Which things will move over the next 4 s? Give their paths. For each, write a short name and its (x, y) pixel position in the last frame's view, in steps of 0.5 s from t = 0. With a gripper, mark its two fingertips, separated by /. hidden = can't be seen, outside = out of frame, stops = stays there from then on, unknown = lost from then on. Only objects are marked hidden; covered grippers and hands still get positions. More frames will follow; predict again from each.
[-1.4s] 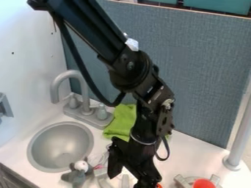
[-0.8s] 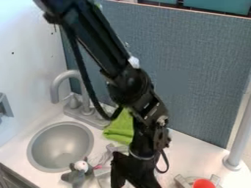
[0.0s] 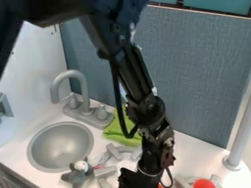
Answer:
orange toy sausage: (158, 187) hidden hidden (131, 170) (122, 162) (122, 162) (123, 164) stops
black robot gripper: (125, 187)/(151, 187) (132, 187)/(152, 187) (140, 187)/(153, 187) (120, 180)/(134, 186) (109, 171)/(124, 178) (111, 171)/(126, 177) (109, 173)/(127, 181) (101, 173)/(124, 184) (95, 168)/(118, 179)

